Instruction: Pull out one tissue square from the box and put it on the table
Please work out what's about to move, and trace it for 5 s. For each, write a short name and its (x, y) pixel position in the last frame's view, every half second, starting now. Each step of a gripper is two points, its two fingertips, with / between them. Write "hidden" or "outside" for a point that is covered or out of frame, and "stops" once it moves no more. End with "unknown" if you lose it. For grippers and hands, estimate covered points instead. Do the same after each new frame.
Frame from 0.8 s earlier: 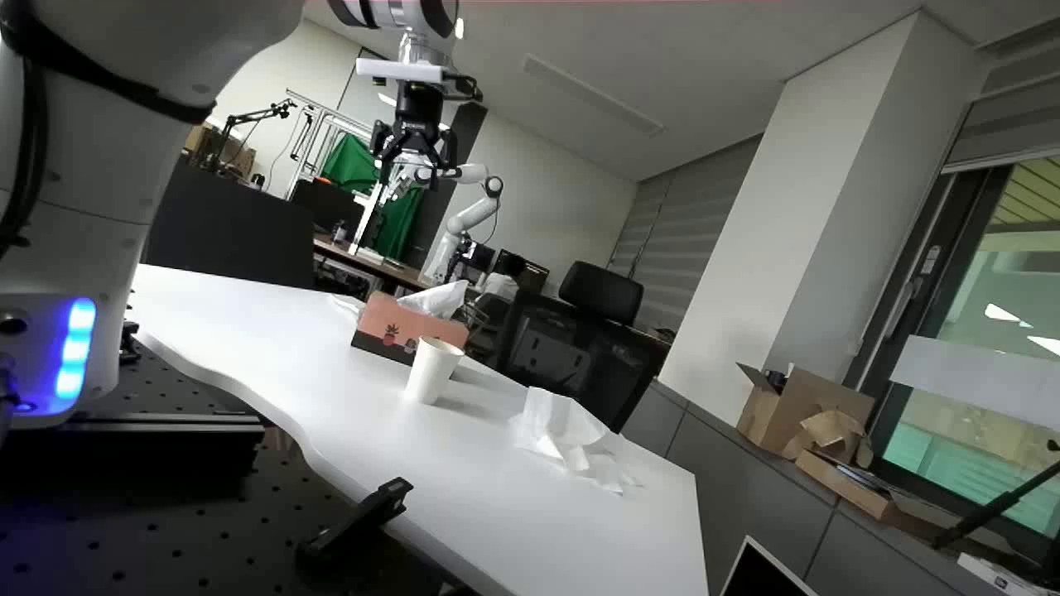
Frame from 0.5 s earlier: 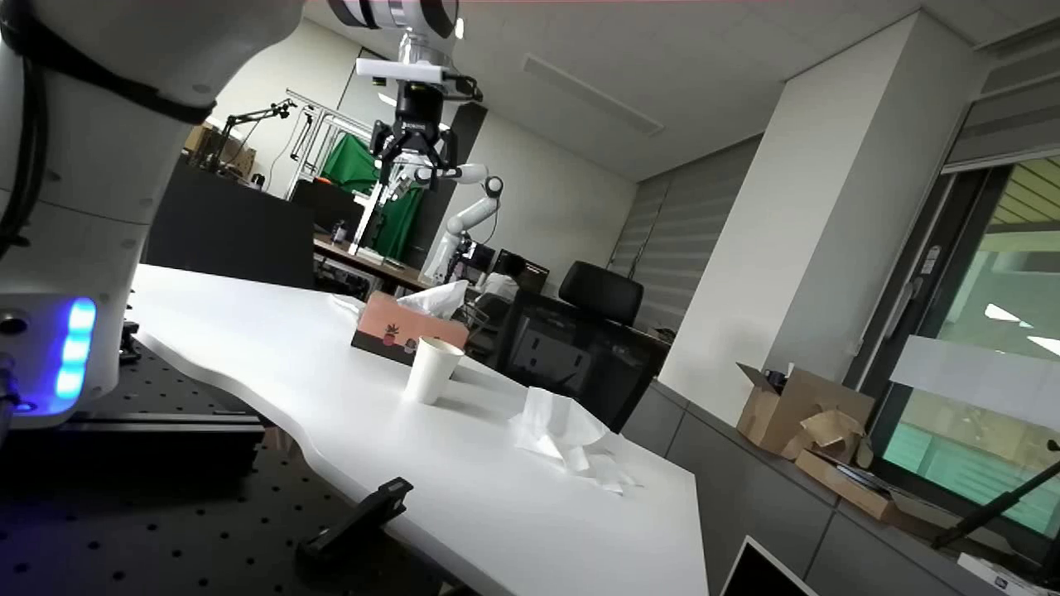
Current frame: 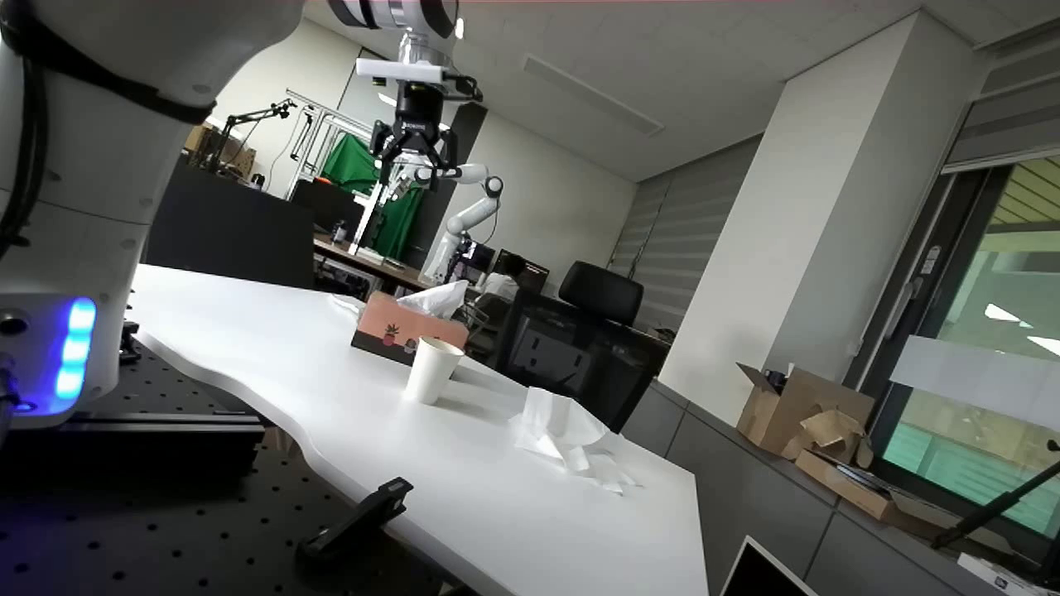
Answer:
gripper: (433, 190)/(387, 184) (434, 191)/(389, 185) (493, 214)/(453, 213) (528, 228)/(494, 227) (496, 243)/(466, 236) (499, 243)/(469, 237) (496, 254)/(467, 246) (478, 278)/(454, 264) (469, 286)/(452, 271) (461, 288)/(454, 283) (464, 281)/(464, 281)

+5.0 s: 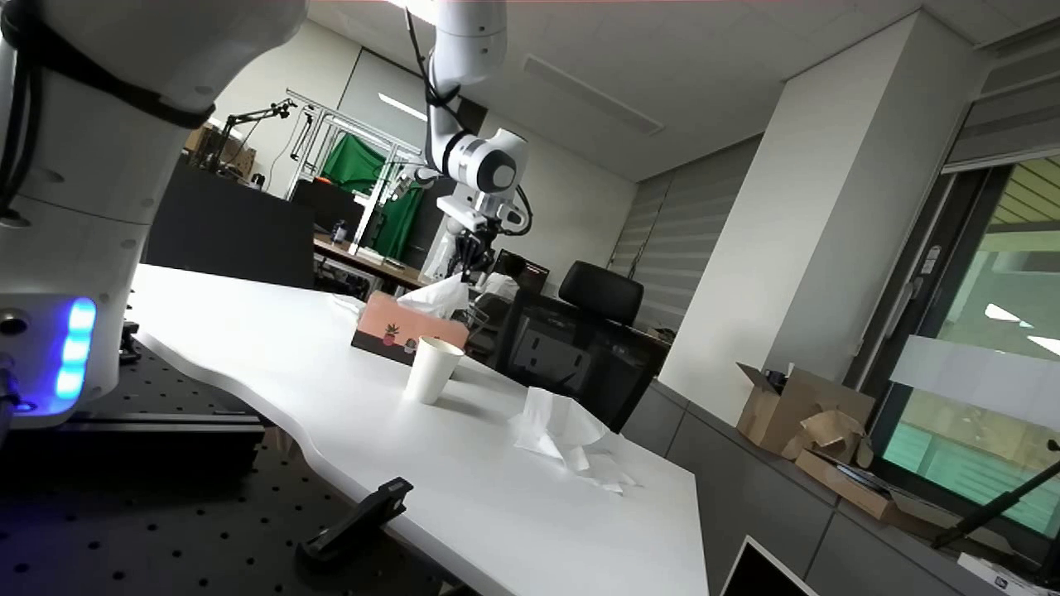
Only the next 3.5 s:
white tissue: (437, 298) (488, 303) (538, 308) (583, 361) (618, 389) (615, 403) (589, 416) (563, 428)
gripper: (464, 281)/(464, 281) (513, 258)/(513, 258) (567, 272)/(566, 272) (608, 325)/(608, 325) (641, 328)/(640, 328) (599, 367)/(598, 367) (550, 381)/(543, 384) (543, 344)/(521, 345)

